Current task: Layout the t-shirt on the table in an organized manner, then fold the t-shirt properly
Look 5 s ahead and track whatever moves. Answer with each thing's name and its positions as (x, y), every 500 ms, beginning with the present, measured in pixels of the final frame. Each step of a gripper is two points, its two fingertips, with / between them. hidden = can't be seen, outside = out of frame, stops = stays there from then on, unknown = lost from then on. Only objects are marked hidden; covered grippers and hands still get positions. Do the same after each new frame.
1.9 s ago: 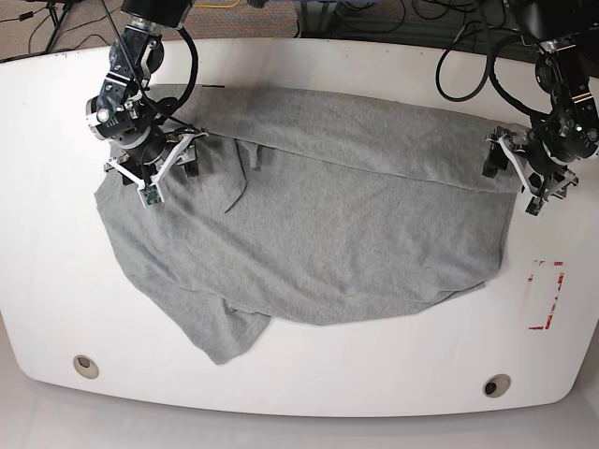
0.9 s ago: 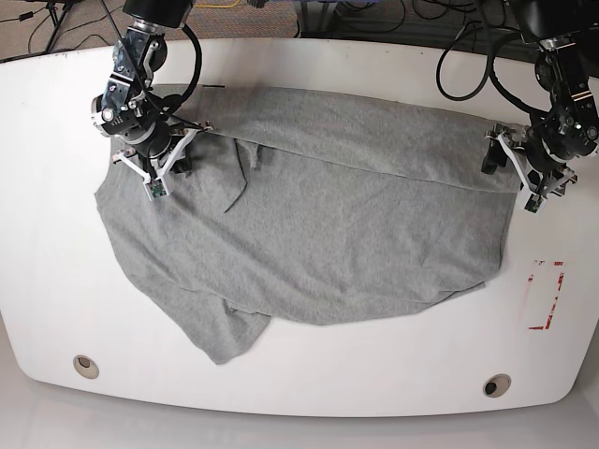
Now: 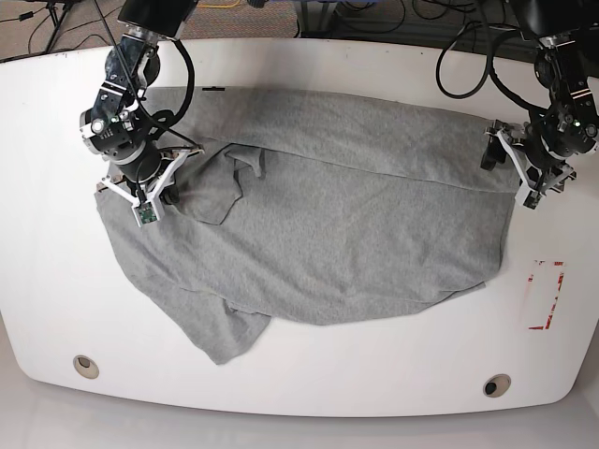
grey t-shirt: (299, 209) (299, 211) (299, 211) (299, 211) (299, 211) (299, 212) (299, 212) (299, 212) (299, 203) (300, 181) (300, 168)
robot's left gripper: (518, 188)/(485, 172) (517, 185)/(484, 170) (517, 182)/(484, 167) (533, 184)/(500, 170) (548, 177)/(514, 168) (535, 173)/(502, 165) (532, 161)/(499, 155) (505, 162)/(492, 158) (502, 131)/(494, 128) (514, 105)/(506, 102) (531, 117)/(501, 104)
robot's right gripper: (172, 204)/(171, 204) (167, 222)/(166, 222) (180, 212)/(130, 227) (132, 163)/(88, 171) (131, 135)/(92, 134) (131, 138)/(108, 137) (134, 139)/(111, 139) (133, 139)/(111, 139) (119, 126)/(114, 126) (113, 102)/(105, 103) (118, 122)/(72, 130)

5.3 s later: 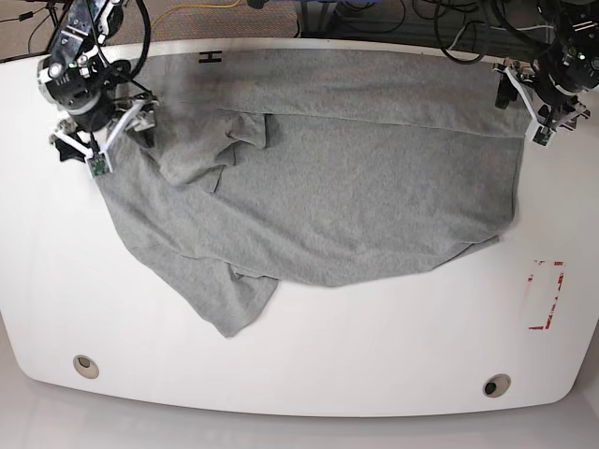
robot's left gripper: (533, 127)/(501, 112) (542, 136)/(509, 121) (541, 136)/(509, 122) (540, 137)/(508, 122) (541, 140)/(509, 126) (534, 140)/(502, 124) (534, 140)/(502, 125) (534, 140)/(502, 124) (534, 139)/(502, 124) (534, 140)/(502, 124) (533, 133)/(501, 119)
robot's right gripper: (145, 152)/(99, 165) (194, 196)/(148, 212) (215, 184)/(174, 198) (204, 181)/(189, 186) (196, 188)/(193, 189) (199, 201)/(196, 202) (215, 198)/(178, 212) (244, 197)/(212, 214) (229, 198)/(203, 211) (224, 195)/(220, 197) (223, 205)/(220, 207)

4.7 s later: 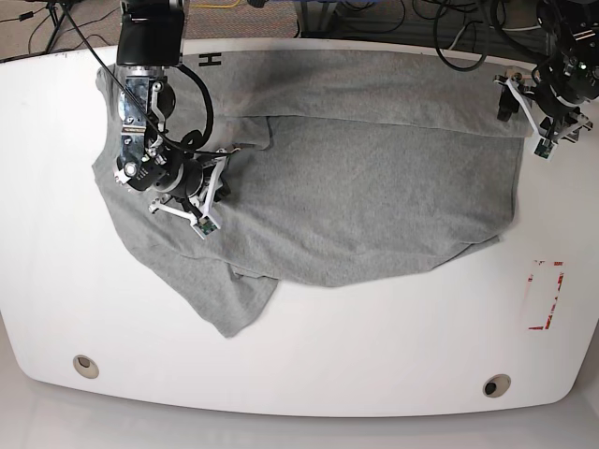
robot's left gripper: (534, 139)/(502, 124) (532, 129)/(501, 116) (532, 130)/(501, 116) (532, 130)/(501, 116) (526, 130)/(495, 116) (528, 130)/(497, 116) (528, 130)/(496, 116) (528, 130)/(496, 116) (535, 158)/(503, 145) (570, 207)/(536, 200) (582, 226)/(548, 222)
robot's right gripper: (225, 195)/(222, 198) (225, 213)/(222, 215) (235, 221)/(229, 225) (253, 162)/(213, 192) (234, 144)/(210, 163) (216, 145)/(201, 155) (230, 171)/(217, 179) (244, 196)/(231, 202) (176, 251)/(149, 259) (143, 269)/(116, 267) (147, 262)/(123, 256)

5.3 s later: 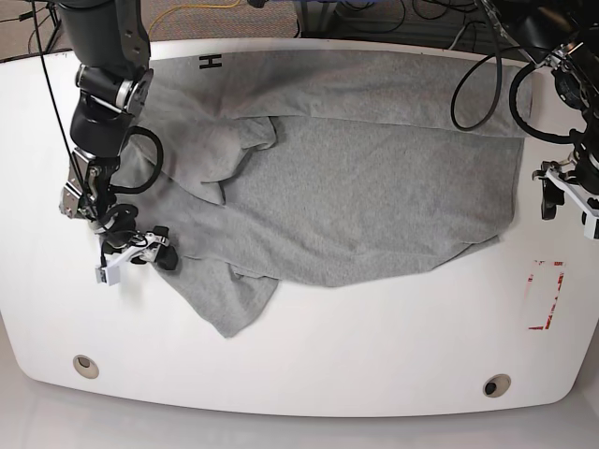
robot's left gripper: (582, 226)/(548, 222) (577, 241)/(547, 242) (534, 267)/(508, 272) (497, 252)/(472, 255) (491, 246)/(480, 248) (501, 261)/(496, 261) (509, 283)/(503, 282) (523, 256)/(497, 256) (507, 246)/(482, 249) (480, 249)/(474, 250) (489, 260)/(482, 260)
robot's right gripper: (170, 268)/(146, 262) (164, 262)/(160, 261) (170, 258)/(166, 258) stops

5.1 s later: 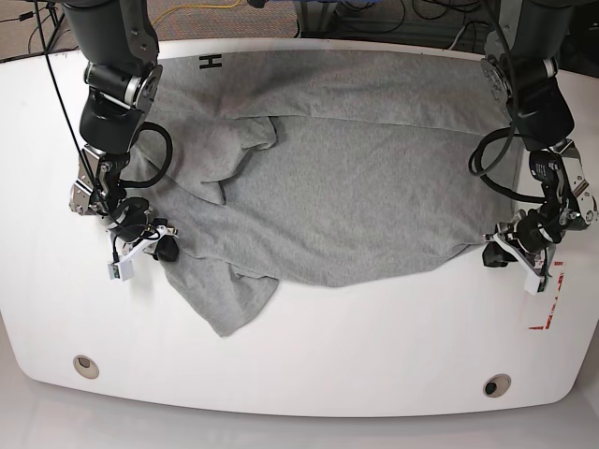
grey t-shirt: (300, 169) (300, 169) (300, 169) (300, 169) (300, 169) (300, 169) (300, 169) (302, 170) (305, 179) stops
robot's left gripper: (492, 267)/(488, 267) (490, 277)/(488, 277) (522, 257)/(509, 258) (513, 247)/(500, 248) (498, 243)/(483, 245) (484, 244)/(477, 245) (478, 244)/(477, 244) (488, 259)/(487, 259) (494, 281)/(493, 281) (496, 279)/(495, 279) (495, 267)/(494, 267)
robot's right gripper: (171, 258)/(167, 258) (171, 258)/(167, 258) (172, 258)/(167, 258) (172, 258)/(168, 258) (173, 259)/(168, 258) (173, 259)/(168, 258) (173, 259)/(168, 258) (170, 261)/(166, 261) (163, 273)/(161, 273) (157, 274)/(154, 274) (153, 256)/(151, 257)

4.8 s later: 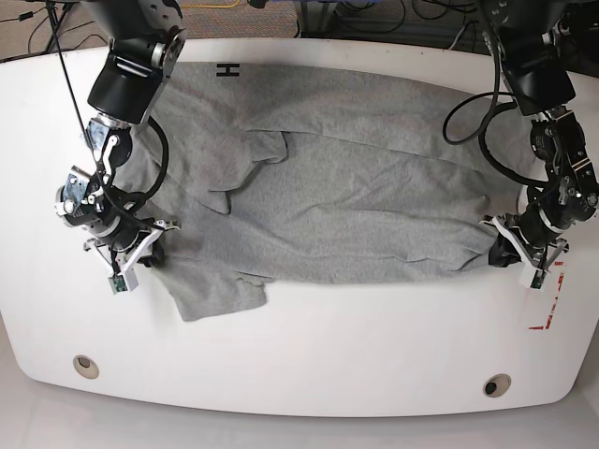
grey t-shirt: (308, 181) (311, 170) (315, 156) (318, 142) (318, 142) (318, 141) (318, 140) (314, 148) (306, 168) (301, 176) (301, 176)
robot's left gripper: (494, 267)/(493, 267) (512, 263)/(511, 263) (515, 250)/(514, 250) (514, 222)/(513, 221) (517, 218)/(494, 209) (545, 253)/(513, 242) (499, 213)/(486, 209) (505, 198)/(496, 195) (494, 225)/(484, 222) (508, 259)/(498, 256) (529, 236)/(505, 234)
robot's right gripper: (159, 264)/(156, 265) (142, 245)/(139, 246) (134, 203)/(131, 204) (152, 156)/(149, 157) (167, 145)/(139, 155) (172, 176)/(145, 185) (185, 186)/(172, 190) (177, 171)/(169, 173) (163, 206)/(155, 207) stops

